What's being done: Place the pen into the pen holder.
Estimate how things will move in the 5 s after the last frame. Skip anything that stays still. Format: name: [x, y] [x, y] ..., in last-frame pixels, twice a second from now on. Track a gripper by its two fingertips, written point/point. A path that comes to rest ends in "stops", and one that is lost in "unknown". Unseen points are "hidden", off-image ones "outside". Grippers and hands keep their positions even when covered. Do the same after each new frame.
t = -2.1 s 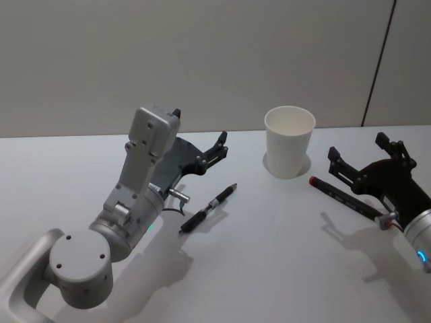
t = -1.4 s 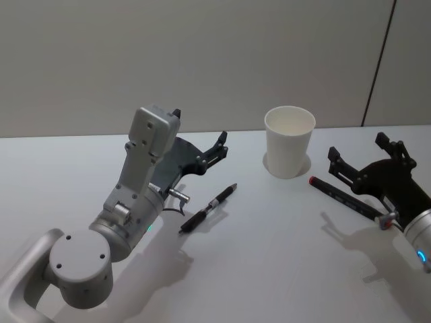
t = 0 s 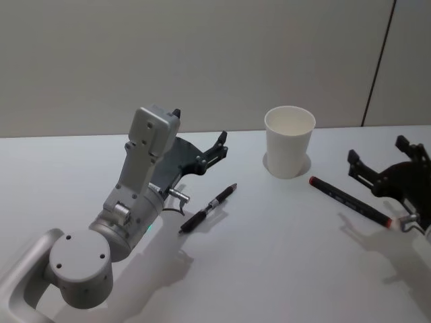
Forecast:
right gripper: [352, 153]/[401, 139] [382, 157]/[430, 144] [385, 163]/[429, 147] [372, 171]/[417, 153] [355, 185]/[396, 164] [342, 195]/[381, 174] [330, 197]/[366, 176] [322, 200]/[358, 180] [322, 203]/[358, 184] stops

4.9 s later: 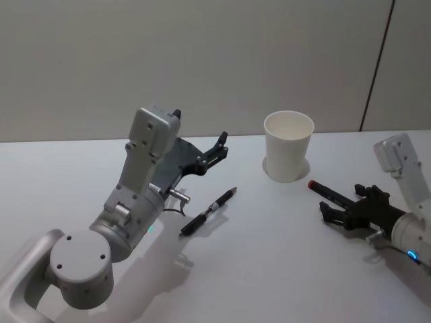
black marker with red ends: [350, 202] [350, 202] [350, 202] [350, 202] [350, 202] [350, 202] [351, 202] [350, 203] [352, 198] [363, 171] [373, 135]
right gripper: [323, 205]/[358, 188] [324, 200]/[360, 182] [325, 196]/[362, 178] [326, 197]/[363, 181] [327, 200]/[364, 184] [328, 201]/[363, 187] [333, 199]/[357, 190] [340, 198]/[353, 192] [346, 194]/[354, 188] [359, 169]/[369, 164] [370, 135]/[381, 130]

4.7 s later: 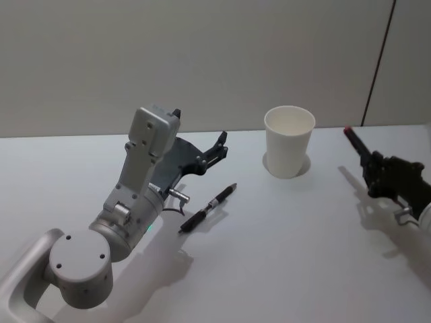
black marker with red ends: [368, 160] [377, 119] [386, 77] [373, 58] [346, 58] [323, 61] [303, 64] [291, 69] [285, 75] [281, 77] [278, 78]
right gripper: [365, 159]/[375, 154] [374, 119]/[385, 113] [382, 79]/[395, 72] [368, 60]/[381, 53] [340, 59]/[353, 52] [318, 61]/[330, 53] [299, 65]/[310, 57] [286, 69]/[297, 62] [280, 75]/[291, 67] [277, 77]/[287, 70] [273, 78]/[284, 71]

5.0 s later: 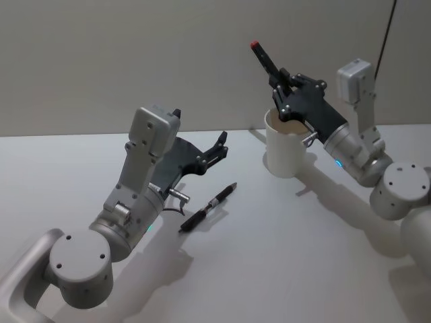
black marker with red ends: [278, 78] [280, 116] [279, 131] [277, 131] stops
right gripper: [273, 78]/[284, 71] [264, 82]/[288, 66] [275, 80]/[309, 60] [300, 72]/[340, 53] [321, 69]/[366, 50] [324, 85]/[370, 68] [329, 110]/[376, 95] [332, 134]/[379, 119] [333, 149]/[380, 135] stops

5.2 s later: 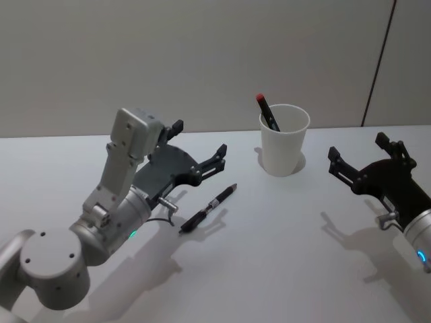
left gripper: [180, 123]/[224, 147] [176, 143]/[216, 169] [181, 160]/[219, 185] [185, 176]/[222, 201] [184, 188]/[220, 210] [181, 196]/[217, 216] [181, 199]/[217, 219] [182, 201]/[217, 220] [185, 203]/[215, 219] [188, 204]/[212, 218] [193, 206]/[210, 216]

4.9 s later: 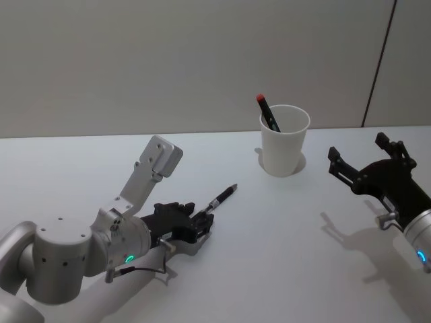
black and silver ballpoint pen: [208, 209] [210, 210] [211, 208] [210, 193] [208, 174] [203, 141] [219, 117] [242, 106] [284, 121] [302, 133] [305, 136]
left gripper: [192, 206]/[211, 217] [196, 208]/[209, 216] [200, 207]/[207, 212] [199, 192]/[206, 196] [196, 173]/[204, 178] [190, 143]/[199, 148] [202, 122]/[213, 127] [222, 111]/[235, 118] [263, 123]/[275, 133] [280, 132]/[293, 143] [283, 133]/[295, 145]
right gripper: [333, 150]/[380, 136] [333, 150]/[380, 136] [333, 150]/[380, 136] [333, 150]/[380, 136] [333, 150]/[380, 136] [333, 150]/[380, 136] [333, 150]/[380, 136] [333, 150]/[380, 136] [333, 150]/[380, 136] [331, 150]/[379, 136] [321, 165]/[364, 147]

